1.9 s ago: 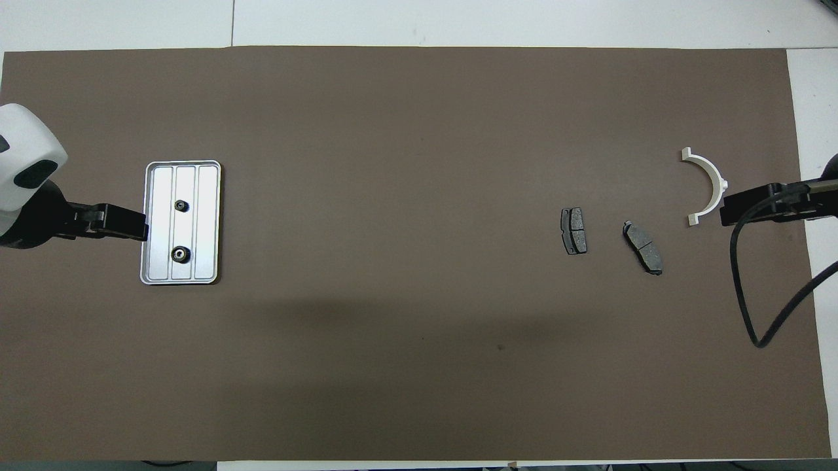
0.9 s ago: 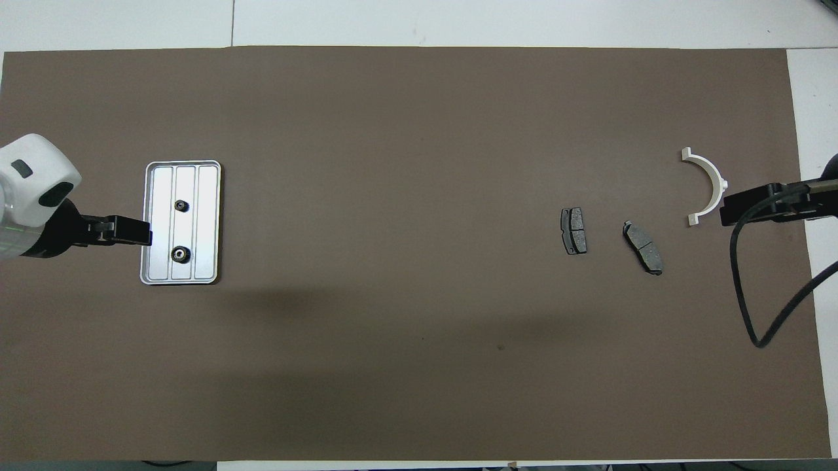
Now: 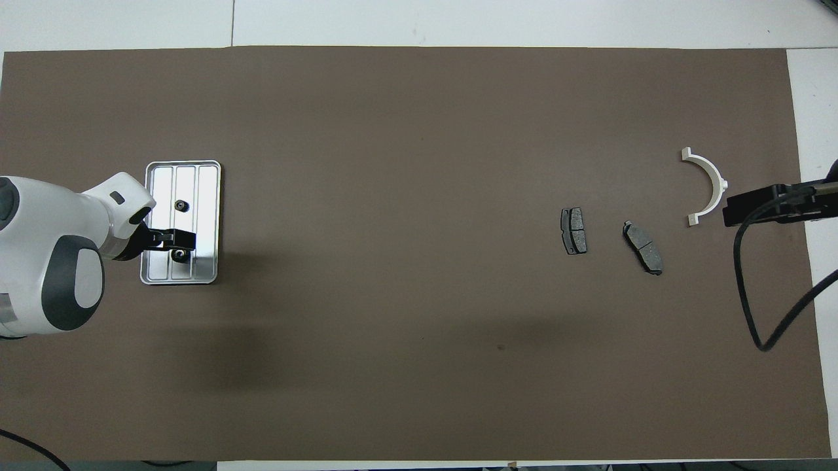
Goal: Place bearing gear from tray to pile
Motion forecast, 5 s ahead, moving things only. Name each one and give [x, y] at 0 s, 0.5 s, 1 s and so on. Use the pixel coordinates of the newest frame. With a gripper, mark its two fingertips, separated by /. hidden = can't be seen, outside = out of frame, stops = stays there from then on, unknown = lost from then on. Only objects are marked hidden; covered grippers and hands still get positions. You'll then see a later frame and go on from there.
large black bearing gear: [181, 254] [181, 254] [181, 254] [181, 254] [181, 254] [173, 230] hidden hidden hidden [392, 239] hidden
robot's left gripper: [187, 242]/[139, 244] [196, 242]/[151, 243] [198, 246]/[153, 247] [199, 251]/[156, 253] [189, 253]/[172, 254] [208, 208]/[190, 212] [396, 234]/[379, 242] [396, 233]/[381, 241] [400, 234]/[384, 241] [346, 189]/[297, 206] [168, 176]/[114, 183]
robot's right gripper: [809, 211]/[729, 216] [816, 211]/[735, 216] [812, 207]/[732, 211] [759, 203]/[690, 206] [689, 205]/[630, 198] [620, 202]/[566, 194] [620, 195]/[566, 187] [620, 196]/[567, 187] [602, 199]/[551, 192] [589, 201]/[539, 194] [507, 228]/[462, 210]

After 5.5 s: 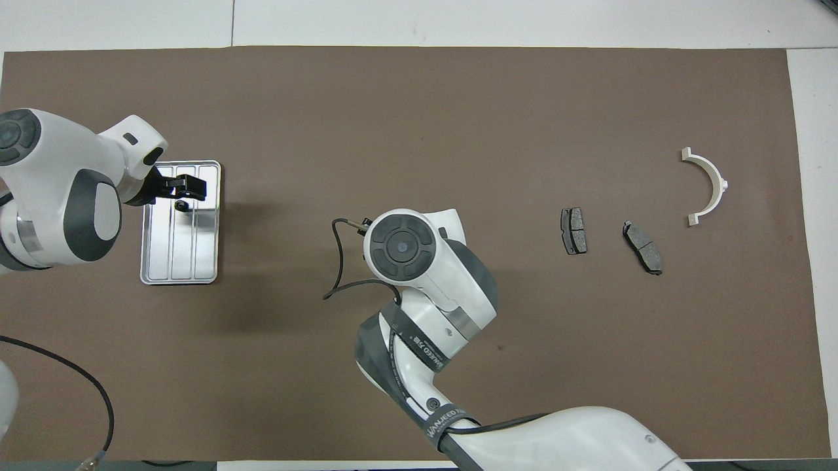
robot's left gripper: [198, 194]/[152, 197] [194, 201]/[148, 204] [197, 211]/[156, 213] [196, 207]/[159, 208] [198, 205]/[161, 207] [193, 203]/[171, 204] [189, 189]/[177, 190] [343, 188]/[331, 193] [390, 221]/[379, 226] [394, 229]/[384, 234] [392, 231]/[381, 235]
robot's right gripper: [422, 257]/[381, 234] [417, 252]/[379, 230] [418, 251]/[383, 232] [413, 249]/[388, 235] [414, 246]/[399, 237] [515, 192]/[496, 188] [650, 146]/[630, 150] [648, 148]/[631, 151] [641, 148]/[624, 151] [642, 149]/[624, 152] [659, 144]/[612, 153]

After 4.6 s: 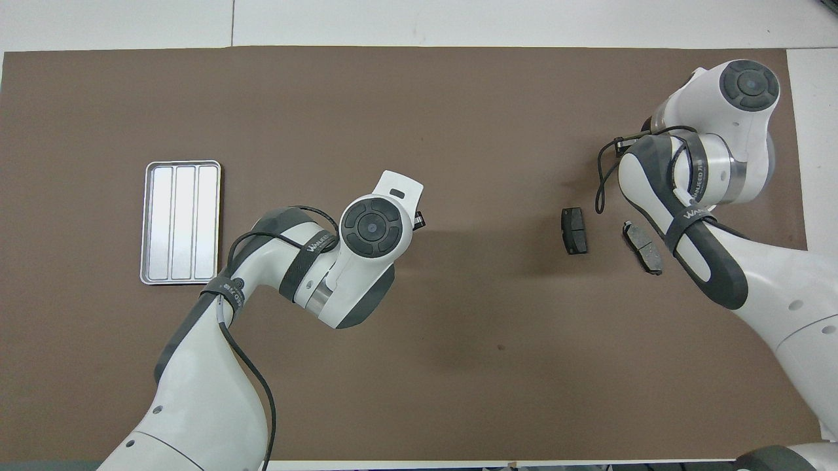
robot's left gripper: [394, 229]/[384, 234] [392, 231]/[382, 235] [404, 216]/[368, 230] [275, 131]/[220, 151] outside outside [96, 199]/[24, 205] [129, 206]/[61, 209] [131, 208]/[62, 211] [124, 208]/[56, 211] [123, 208]/[55, 211]
robot's right gripper: [643, 148]/[623, 152] [658, 144]/[610, 153] [616, 168]/[562, 167] [528, 204]/[476, 187] [459, 232]/[414, 210] [420, 239]/[382, 215] [412, 239]/[375, 215] [411, 242]/[380, 222] [401, 234]/[391, 228] [480, 192]/[469, 188] [598, 146]/[585, 146]

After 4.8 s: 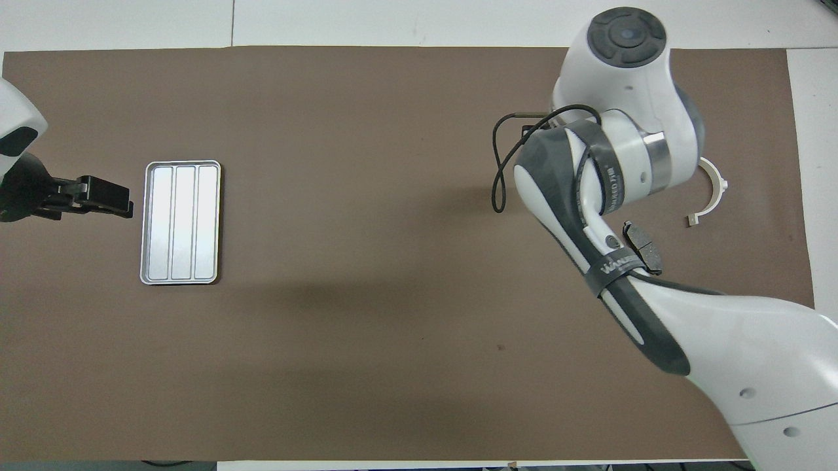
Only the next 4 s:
robot's right gripper: [567, 155]/[554, 154] [604, 149]/[592, 150] [598, 150]/[586, 150] [609, 150]/[575, 151] [621, 142]/[576, 143] [665, 141]/[611, 140] [778, 224]/[700, 218] [774, 241]/[696, 237] [767, 231]/[691, 226]

